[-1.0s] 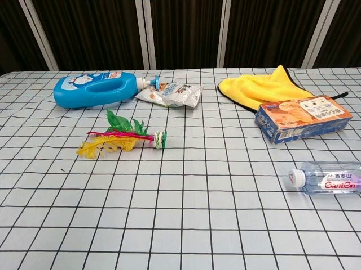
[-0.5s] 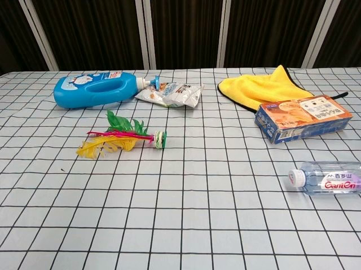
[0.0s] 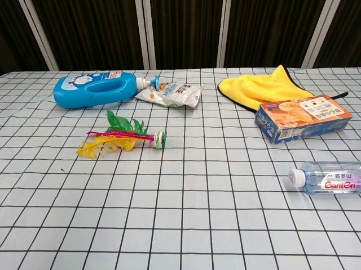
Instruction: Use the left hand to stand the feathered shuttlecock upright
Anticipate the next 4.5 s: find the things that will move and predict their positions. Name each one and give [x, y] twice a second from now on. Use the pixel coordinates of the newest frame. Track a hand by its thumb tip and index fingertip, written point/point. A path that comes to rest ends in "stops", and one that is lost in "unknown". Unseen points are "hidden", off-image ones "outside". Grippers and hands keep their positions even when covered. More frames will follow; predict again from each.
feathered shuttlecock: [124, 138] [124, 138] [124, 138] [124, 138] [124, 138] [126, 139] [126, 121] [118, 95] [134, 109] [134, 109]
left robot hand: outside [3, 124]/[12, 103] [59, 133]/[65, 117] [77, 128]/[82, 114] [92, 140]/[99, 126] [99, 143]/[105, 134] [104, 114]/[107, 108] [107, 70]/[112, 66] [95, 54]/[96, 50] [71, 57]/[72, 53]

